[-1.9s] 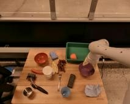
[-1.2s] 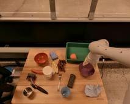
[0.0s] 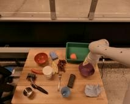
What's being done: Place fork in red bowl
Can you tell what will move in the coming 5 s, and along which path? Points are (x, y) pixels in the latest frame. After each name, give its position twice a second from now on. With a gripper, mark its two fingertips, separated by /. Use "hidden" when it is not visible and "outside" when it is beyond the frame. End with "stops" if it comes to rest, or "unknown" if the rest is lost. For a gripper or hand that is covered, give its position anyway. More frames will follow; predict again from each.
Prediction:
silver fork: (60, 82) (60, 82) (60, 82) (60, 82) (60, 82) (60, 82) (60, 82) (60, 82) (59, 82) (59, 82) (62, 79)
robot's right gripper: (85, 64)/(96, 68) (84, 63)/(95, 67) (71, 64)/(83, 65) (62, 71)/(73, 69) (61, 71)/(73, 69) (57, 75)/(68, 73) (55, 79)/(66, 77) (55, 83)/(65, 80) (58, 81)/(63, 80) (60, 80)/(61, 80) (62, 78)/(63, 78)

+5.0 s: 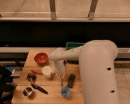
silver fork: (62, 79) (64, 71) (63, 58) (56, 50) (51, 49) (51, 50) (48, 51) (44, 53) (41, 56) (41, 57) (41, 58)
robot's right gripper: (62, 78)/(63, 78) (65, 69)/(65, 69) (64, 58)/(65, 58) (57, 49)/(58, 49) (53, 47)/(54, 47) (54, 48)/(55, 48) (49, 50)/(50, 50) (45, 51)/(46, 51) (42, 54)/(43, 54) (38, 56)/(45, 55) (37, 57)/(46, 56)

